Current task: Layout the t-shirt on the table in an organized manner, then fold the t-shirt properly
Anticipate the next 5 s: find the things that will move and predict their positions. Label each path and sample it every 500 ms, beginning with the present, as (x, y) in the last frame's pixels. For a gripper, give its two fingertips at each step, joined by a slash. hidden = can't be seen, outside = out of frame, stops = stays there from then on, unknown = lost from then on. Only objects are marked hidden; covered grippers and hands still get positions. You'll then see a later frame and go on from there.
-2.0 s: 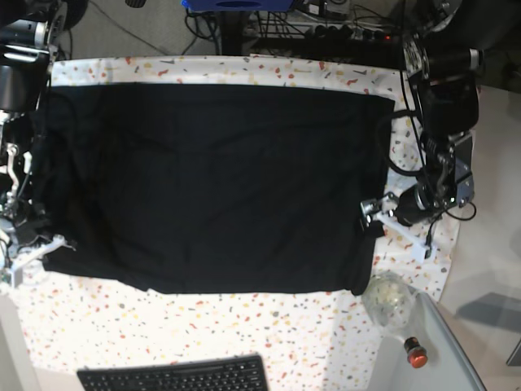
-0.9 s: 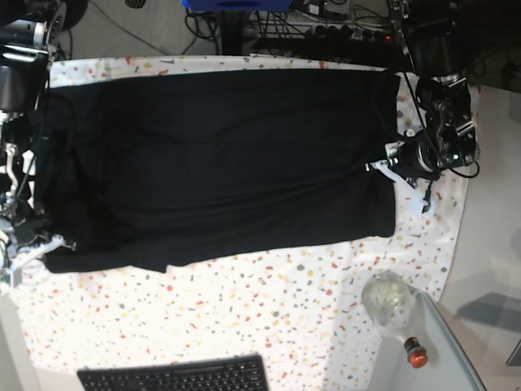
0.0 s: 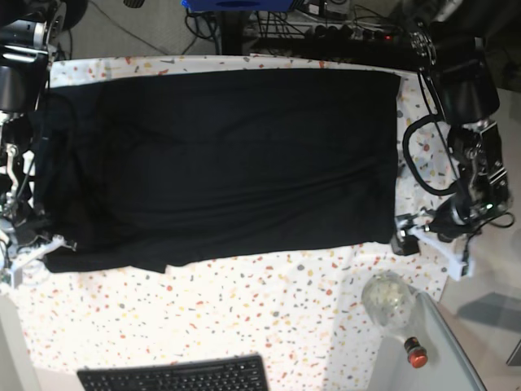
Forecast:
black t-shirt: (210, 167) (210, 167) (210, 167) (210, 167) (211, 170) (213, 181) (213, 183) (213, 182) (207, 174) (203, 166) (199, 161)
robot's left gripper: (437, 233)/(396, 243) (410, 227)/(371, 237) (403, 232)/(364, 244) (389, 240)/(350, 250) (368, 239)/(367, 239) (370, 283)/(369, 283) (370, 282)/(369, 282) (383, 281)/(382, 282) (378, 254)/(377, 254) (377, 225)/(376, 225) (381, 217)/(380, 217)
robot's right gripper: (43, 261)/(42, 260) (43, 261)/(42, 260) (43, 261)/(42, 260) (43, 261)/(42, 261) (43, 261)/(42, 261) (40, 274)/(39, 273) (56, 286)/(55, 286) (47, 287)/(46, 287) (40, 273)/(39, 273) (38, 260)/(37, 260) (25, 251)/(24, 251)

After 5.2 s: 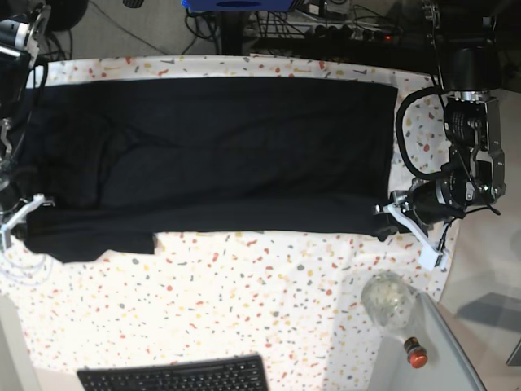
black t-shirt: (197, 160) (194, 146) (193, 143) (193, 142) (193, 142) (193, 141) (197, 149) (200, 156) stops
robot's left gripper: (379, 227)/(378, 227) (391, 194)/(390, 194) (384, 167)/(383, 167) (383, 163)/(383, 163) (402, 168)/(374, 165) (367, 146)/(367, 146) (387, 142)/(387, 142) (397, 158)/(396, 158) (421, 163)/(420, 163) (453, 145)/(453, 145) (451, 140)/(450, 140)
robot's right gripper: (23, 242)/(22, 242) (22, 215)/(21, 215) (29, 195)/(28, 195) (36, 196)/(21, 195) (11, 215)/outside (13, 228)/(13, 228) (25, 209)/(25, 209) (1, 227)/(1, 227) (85, 260)/(55, 257) (95, 253)/(69, 247) (82, 250)/(82, 250)

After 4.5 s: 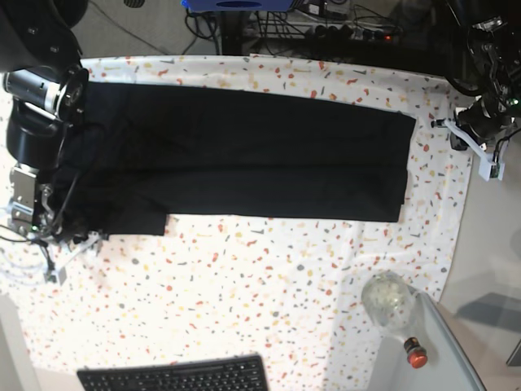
robot's right gripper: (95, 253)/(69, 247) (82, 250)/(82, 250) (81, 264)/(49, 252) (96, 257)/(56, 242) (98, 268)/(64, 251) (68, 260)/(42, 249) (84, 261)/(57, 249) (81, 244)/(80, 244) (67, 245)/(67, 245) (62, 211)/(61, 210) (84, 154)/(83, 154)

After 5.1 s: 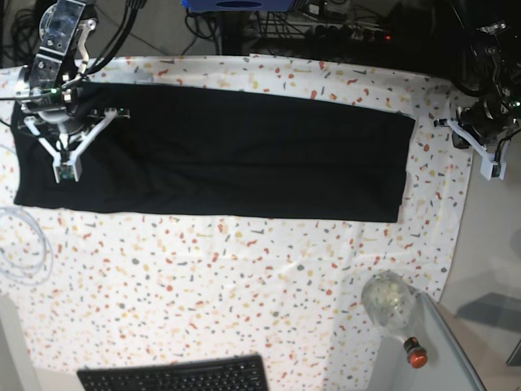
black t-shirt: (204, 152) (204, 152) (204, 152) (204, 152) (204, 152) (204, 152) (204, 152) (214, 153) (226, 154) (225, 153) (204, 151)
robot's left gripper: (456, 143)/(456, 143) (456, 143)/(456, 143) (411, 151)/(411, 151) (412, 155)/(412, 155) (399, 155)/(399, 154) (425, 163)/(424, 163) (430, 179)/(396, 185) (408, 176)/(382, 183) (384, 173)/(382, 173) (415, 182)/(413, 181) (295, 188)/(292, 187)
robot's right gripper: (85, 146)/(84, 146) (97, 146)/(69, 145) (69, 153)/(69, 153) (77, 139)/(77, 139) (64, 179)/(64, 179) (28, 198)/(28, 198) (26, 206)/(26, 206) (26, 206)/(26, 206) (26, 204)/(25, 204) stops

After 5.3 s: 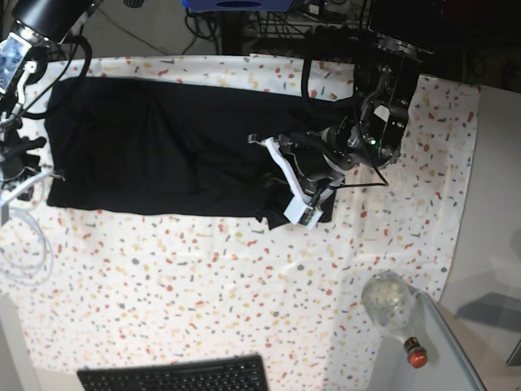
black t-shirt: (193, 151) (188, 151) (186, 151) (184, 150) stops
robot's left gripper: (262, 179)/(259, 178) (248, 176)/(245, 175) (241, 178)/(238, 176) (229, 169)/(226, 168) (224, 169)/(221, 168) (218, 179)/(215, 178) (218, 177)/(215, 175) (217, 176)/(215, 174) (215, 168)/(212, 167) stops

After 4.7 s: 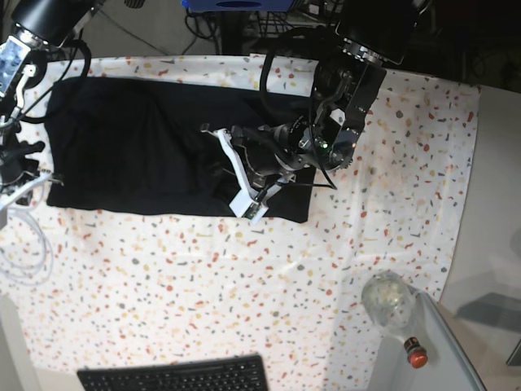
robot's left gripper: (211, 167)/(209, 166) (211, 167)/(209, 165) (214, 169)/(211, 167) (214, 169)/(211, 167) (225, 186)/(193, 169) (331, 206)/(330, 206) (444, 137)/(443, 137) (429, 143)/(429, 143) (381, 150)/(381, 150) (354, 146)/(354, 146) (357, 153)/(357, 153)
robot's right gripper: (24, 206)/(24, 206) (24, 206)/(24, 206) (24, 206)/(24, 206) (24, 206)/(24, 206) (24, 206)/(24, 206) (48, 207)/(48, 207) (241, 210)/(240, 210) (161, 214)/(161, 214) (48, 187)/(16, 178) (53, 161)/(28, 146) (66, 170)/(45, 153)

